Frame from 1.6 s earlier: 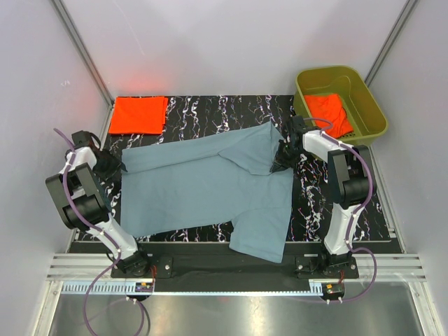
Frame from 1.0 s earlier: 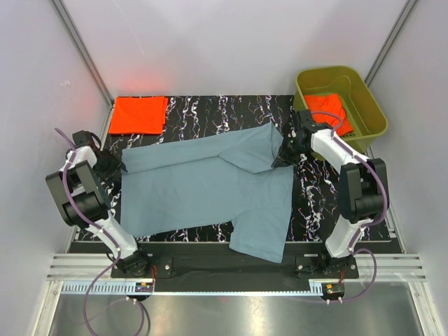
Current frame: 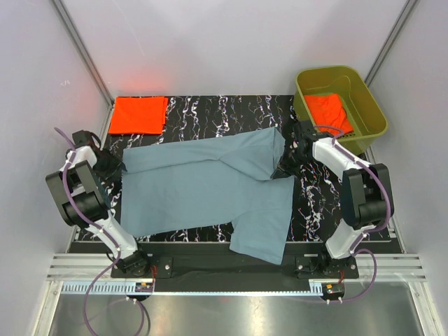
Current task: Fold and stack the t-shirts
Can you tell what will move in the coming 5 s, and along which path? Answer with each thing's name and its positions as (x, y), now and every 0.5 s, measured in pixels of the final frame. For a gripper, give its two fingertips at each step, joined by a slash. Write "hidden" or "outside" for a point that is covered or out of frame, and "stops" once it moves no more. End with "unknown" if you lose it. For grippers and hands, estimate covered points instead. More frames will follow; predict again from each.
robot's left gripper: (118, 178)/(125, 170) (117, 178)/(125, 170) (117, 176)/(124, 168) (121, 176)/(129, 168) (134, 177)/(141, 169) (135, 176)/(142, 168) (135, 176)/(143, 168) (135, 176)/(143, 168) (133, 174)/(141, 166) (132, 176)/(141, 169) (134, 173)/(143, 164)
robot's right gripper: (272, 178)/(272, 178) (272, 180)/(272, 180) (263, 145)/(263, 145) (268, 133)/(278, 141) (250, 154)/(257, 158) (249, 156)/(256, 160) (245, 152)/(250, 155) (248, 158)/(248, 158) (247, 167)/(247, 167) (238, 178)/(245, 191) (267, 127)/(278, 131)

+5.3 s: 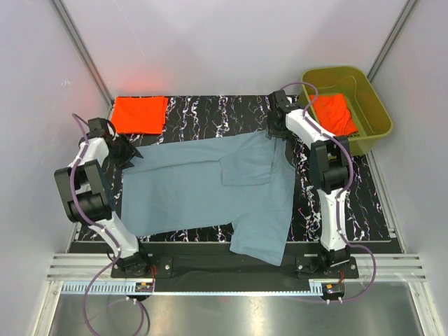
robot's left gripper: (133, 164)/(142, 157) (128, 166)/(135, 158) (125, 164)/(132, 156) (140, 153)/(151, 146) (207, 182)/(217, 178) (215, 178)/(223, 175) (218, 177)/(223, 175) (221, 174)/(222, 174) (221, 175)/(221, 175) (205, 177)/(215, 173) (140, 163)/(148, 158)
robot's right gripper: (272, 138)/(283, 139) (272, 131)/(282, 132) (272, 126)/(277, 127) (270, 132)/(286, 135) (258, 177)/(265, 181) (260, 174)/(265, 177) (262, 174)/(267, 177) (264, 174)/(264, 174) (265, 179)/(265, 179) (273, 173)/(283, 178) (273, 127)/(279, 129)

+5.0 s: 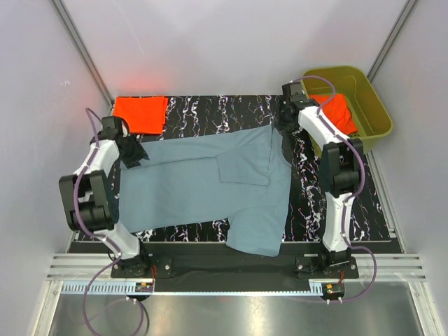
robot's left gripper: (140, 163)/(148, 158) (134, 167)/(141, 161) (132, 163)/(142, 154) (122, 209)/(128, 199) (122, 225)/(125, 215) (120, 228)/(123, 219) (122, 225)/(122, 224) (123, 219)/(123, 219) stops
robot's right gripper: (273, 127)/(279, 129) (268, 135)/(272, 136) (267, 125)/(278, 127) (243, 149)/(259, 150) (244, 172)/(259, 175) (243, 171)/(258, 173) (259, 202)/(273, 205) (272, 232)/(284, 236) (270, 229)/(278, 234) (273, 231)/(278, 234) (282, 224)/(282, 224)

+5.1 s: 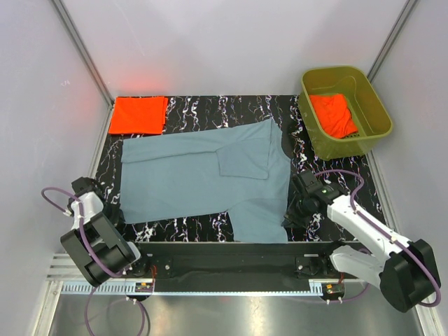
grey-blue t-shirt: (212, 177) (213, 175) (209, 161) (209, 157) stops
robot's left gripper: (122, 222)/(122, 222) (122, 216)/(122, 216) (116, 188)/(116, 188) (120, 173)/(120, 173) (122, 171)/(122, 171) (121, 168)/(122, 167) (109, 163)/(119, 154) (131, 188)/(136, 184) (129, 192)/(132, 188) (127, 193)/(130, 189) (126, 186)/(132, 178)
robot's right gripper: (284, 225)/(284, 225) (283, 200)/(283, 200) (285, 153)/(285, 153) (280, 140)/(280, 140) (279, 137)/(279, 137) (276, 138)/(276, 138) (269, 123)/(281, 127) (215, 165)/(218, 165) (222, 165)/(223, 165) (213, 149)/(219, 149) (222, 149)/(234, 148)

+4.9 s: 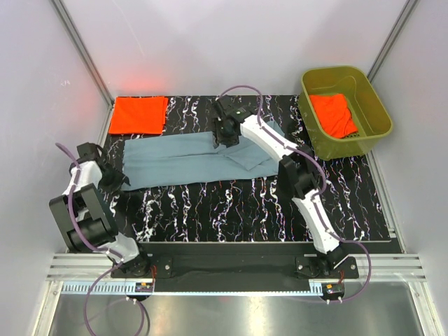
grey-blue t-shirt: (209, 156) (208, 157) (207, 157) (207, 158) (208, 157) (210, 161) (215, 169) (217, 171) (217, 171) (219, 170) (223, 168)
robot's left gripper: (124, 191)/(129, 185) (136, 182)/(142, 176) (125, 189)/(132, 181) (148, 179)/(160, 173) (155, 185)/(167, 179) (188, 205)/(200, 200) (227, 217)/(241, 212) (236, 209)/(253, 204) (176, 188)/(193, 181) (159, 198)/(176, 190) (173, 211)/(189, 202)
robot's right gripper: (216, 147)/(227, 146) (275, 164)/(285, 166) (284, 163)/(295, 164) (261, 151)/(276, 157) (258, 168)/(273, 175) (262, 142)/(277, 144) (249, 125)/(264, 124) (250, 122)/(267, 122) (227, 126)/(248, 130) (215, 157)/(234, 159) (226, 153)/(246, 151)

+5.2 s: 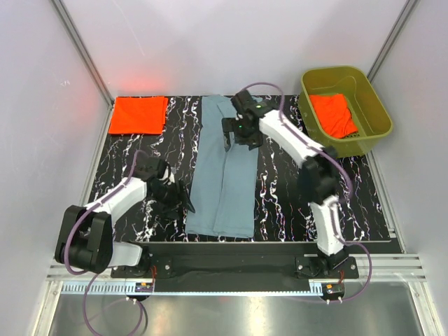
grey-blue t-shirt: (225, 167) (225, 167) (225, 167) (225, 167) (229, 165) (230, 141) stops
robot's left gripper: (180, 218)/(194, 211) (182, 229)/(192, 224) (185, 230)/(194, 226) (189, 229)/(189, 229) (200, 227)/(200, 227) (201, 151)/(201, 151) (203, 149)/(203, 149) (187, 139)/(199, 135) (217, 162)/(222, 160) (207, 176)/(216, 174) (214, 180)/(219, 178)
robot's right gripper: (227, 151)/(248, 150) (251, 228)/(267, 233) (247, 226)/(257, 231) (251, 233)/(251, 233) (259, 221)/(259, 221) (260, 150)/(260, 150) (260, 148)/(260, 148) (264, 125)/(275, 131) (254, 152)/(255, 152) (263, 174)/(263, 174) (236, 174)/(236, 174)

